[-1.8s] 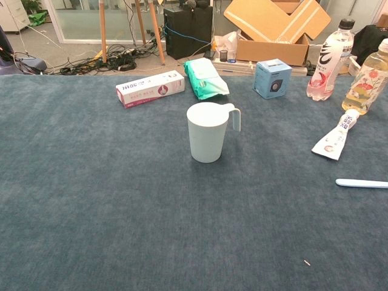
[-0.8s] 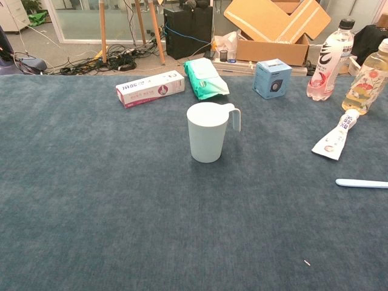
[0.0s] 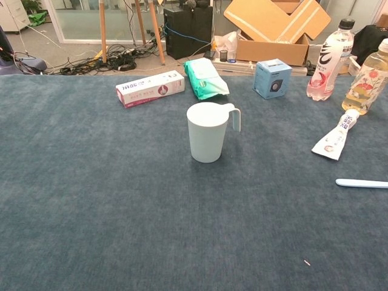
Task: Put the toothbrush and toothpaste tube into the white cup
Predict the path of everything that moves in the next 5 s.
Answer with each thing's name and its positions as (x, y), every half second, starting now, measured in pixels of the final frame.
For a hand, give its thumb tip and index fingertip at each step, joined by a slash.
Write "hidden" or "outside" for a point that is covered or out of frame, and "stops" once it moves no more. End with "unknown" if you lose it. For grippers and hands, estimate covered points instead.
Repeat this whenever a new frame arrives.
five-fingered robot hand: outside outside outside (387, 191)/(374, 167) (387, 189)/(368, 155) (386, 189)/(370, 169) (377, 188)/(365, 172) (370, 188)/(361, 176) (368, 190)/(360, 179) (367, 189)/(361, 180) (368, 189)/(364, 180)

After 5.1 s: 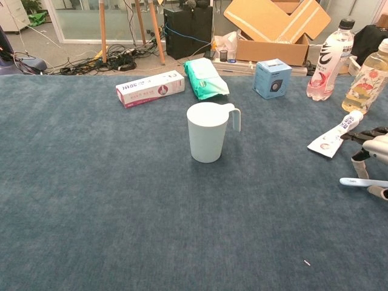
light blue toothbrush: (386, 184) (387, 174) (363, 131) (292, 83) (232, 73) (197, 66) (178, 64) (183, 73) (191, 85) (195, 104) (193, 118)
five-fingered robot hand: (369, 189)/(365, 179) (371, 179)/(367, 169) (344, 134)/(339, 120) (277, 86)/(273, 71) (220, 74)/(217, 59) (186, 64)/(185, 52) (169, 60)/(168, 50) (176, 68)/(174, 60) (186, 79)/(181, 71) (201, 82)/(189, 48) (245, 69)/(223, 18)

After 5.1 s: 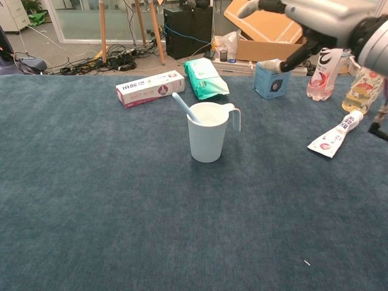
white toothpaste tube: (336, 134) (336, 134) (336, 134) (336, 134) (336, 134) (336, 135) (336, 142) (335, 140) (331, 131) (339, 100) (328, 68)
five-fingered robot hand: (262, 64)/(238, 16) (387, 63)/(351, 28) (384, 102)/(357, 78) (364, 122)/(342, 104) (354, 132)/(336, 117) (352, 138)/(339, 126) (349, 145)/(341, 134) (347, 142)/(342, 131) (346, 129)/(340, 119) (346, 98)/(340, 87) (333, 68)/(326, 54)

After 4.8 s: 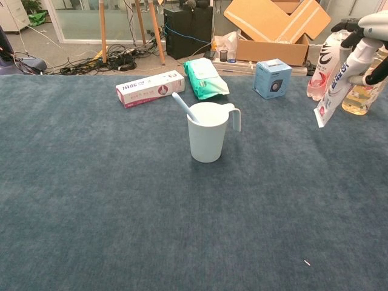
white toothpaste tube: (346, 79) (308, 55) (268, 45) (240, 51) (231, 63) (227, 77) (221, 94) (210, 109) (206, 113) stops
five-fingered robot hand: (350, 79)/(343, 66) (313, 55)/(307, 41) (273, 44)/(268, 30) (245, 51)/(239, 37) (235, 62)/(229, 48) (230, 75)/(223, 60) (223, 91)/(215, 75) (212, 105)/(204, 89) (206, 109)/(193, 89) (213, 99)/(191, 66) (273, 77)/(250, 29)

